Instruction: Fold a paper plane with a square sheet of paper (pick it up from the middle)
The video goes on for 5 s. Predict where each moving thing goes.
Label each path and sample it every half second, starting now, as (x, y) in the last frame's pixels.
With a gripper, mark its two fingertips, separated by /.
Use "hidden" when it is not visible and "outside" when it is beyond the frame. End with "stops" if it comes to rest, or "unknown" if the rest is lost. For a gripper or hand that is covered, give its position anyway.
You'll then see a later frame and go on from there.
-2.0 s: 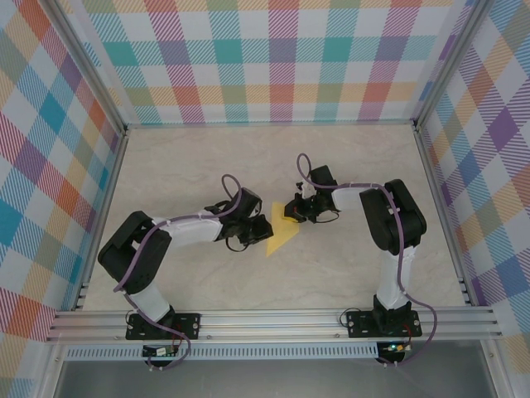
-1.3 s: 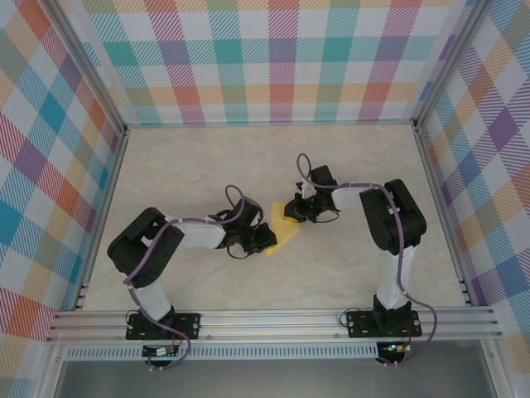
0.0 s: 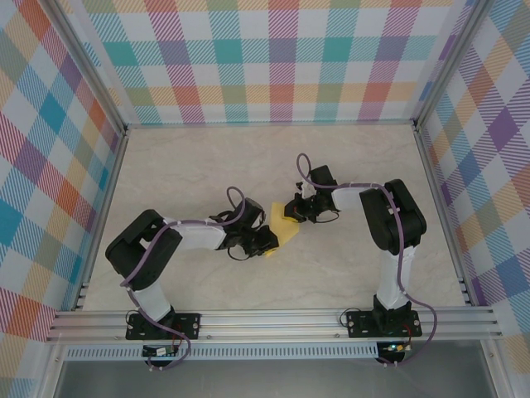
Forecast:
robot's left gripper: (275, 248)/(278, 247) (271, 254)/(273, 253) (254, 258)/(256, 257) (261, 232)/(268, 229) (263, 232)/(273, 229) (266, 232)/(277, 229) (266, 232)/(275, 230) stops
robot's right gripper: (284, 217)/(284, 217) (284, 217)/(284, 217) (284, 217)/(284, 217) (284, 214)/(287, 215) (295, 207)/(305, 211) (296, 218)/(304, 224) (295, 223)/(303, 229) (293, 223)/(300, 227) (288, 213)/(297, 219) (286, 211)/(294, 217) (282, 209)/(288, 214)

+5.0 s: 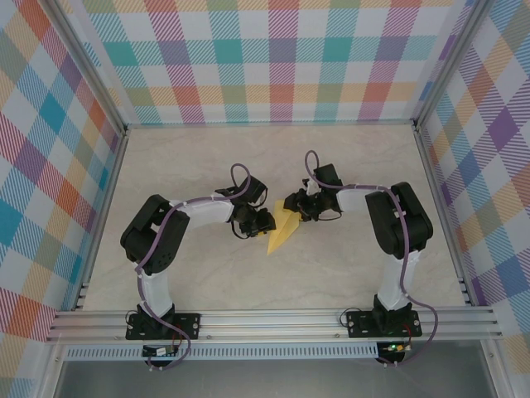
yellow folded paper: (282, 222) (282, 220) (311, 206) (292, 222) (276, 230) stops
robot's left gripper: (265, 231)/(272, 229) (258, 229)/(265, 227) (221, 222)/(231, 216) (198, 228)/(208, 219) (199, 229)/(210, 220) (229, 233)/(241, 226) (237, 230)/(248, 223) (242, 232)/(253, 225) (246, 232)/(257, 225) stops
robot's right gripper: (282, 209)/(288, 214) (283, 206)/(283, 207) (306, 184)/(307, 184) (272, 218)/(279, 214) (256, 215)/(272, 213) (269, 216)/(274, 218) (275, 217)/(279, 220) (281, 207)/(286, 210) (283, 228)/(286, 229) (288, 231)/(292, 233) (285, 227)/(294, 231)

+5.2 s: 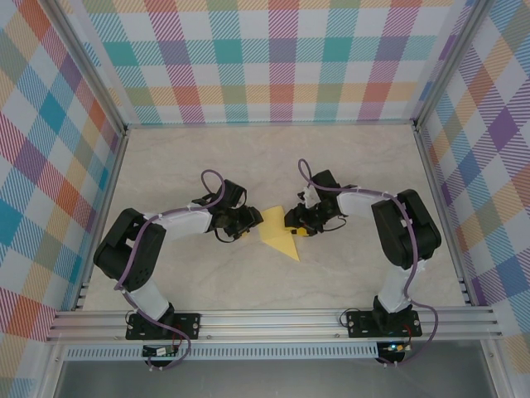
yellow folded paper: (277, 231) (275, 230) (274, 226) (271, 215) (271, 217) (271, 225) stops
robot's left gripper: (249, 230)/(260, 222) (249, 230)/(259, 222) (244, 225)/(255, 216) (255, 216)/(263, 206) (258, 210)/(260, 207) (259, 217)/(259, 217) stops
robot's right gripper: (284, 227)/(293, 232) (283, 232)/(288, 234) (282, 225)/(283, 226) (281, 217)/(281, 217) (280, 219)/(281, 219) (285, 223)/(292, 228) (273, 240)/(283, 236) (269, 251)/(279, 241) (272, 245)/(279, 238) (268, 247)/(276, 239) (272, 243)/(273, 242)

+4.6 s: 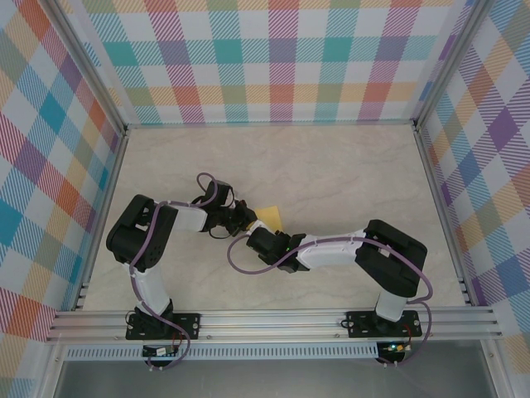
robot's left gripper: (259, 221)/(259, 221) (256, 220)/(259, 216) (235, 212)/(247, 201) (234, 215)/(245, 205) (235, 217)/(246, 206) (246, 220)/(255, 213) (269, 221)/(277, 216) (277, 223)/(286, 217) stops
robot's right gripper: (269, 247)/(275, 239) (273, 242)/(273, 242) (279, 237)/(279, 237) (280, 239)/(280, 239) (282, 235)/(283, 235) (283, 233)/(283, 233) (284, 233)/(284, 234) (284, 233)/(284, 233) (284, 233)/(285, 234) (288, 237)/(290, 238) (289, 240)/(291, 241)

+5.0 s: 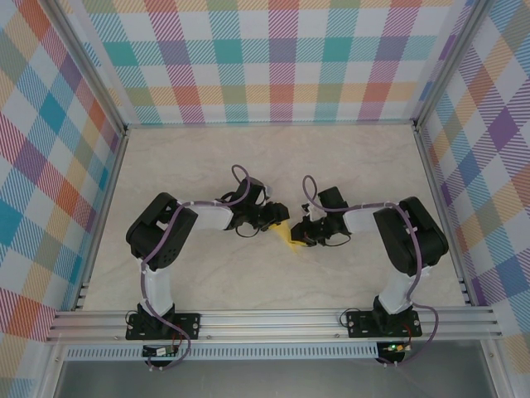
robot's right gripper: (289, 240)/(291, 241) (291, 243)/(292, 243) (290, 239)/(296, 242) (288, 243)/(292, 244) (289, 246)/(291, 246) (291, 245)/(291, 245) (290, 245)/(292, 246) (292, 247)/(293, 247) stops

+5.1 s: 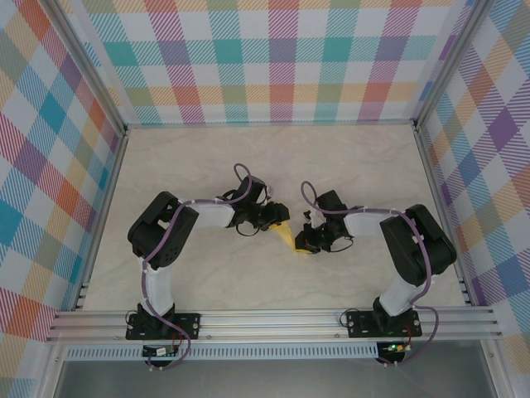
robot's right gripper: (296, 249)/(297, 250) (297, 249)/(299, 250) (301, 251)/(304, 252) (294, 242)/(295, 242) (284, 241)/(284, 241) (286, 244)/(286, 245) (293, 250)/(294, 251) (298, 250)/(299, 251) (283, 234)/(285, 234) (286, 238)/(287, 238) (286, 238)/(286, 238)

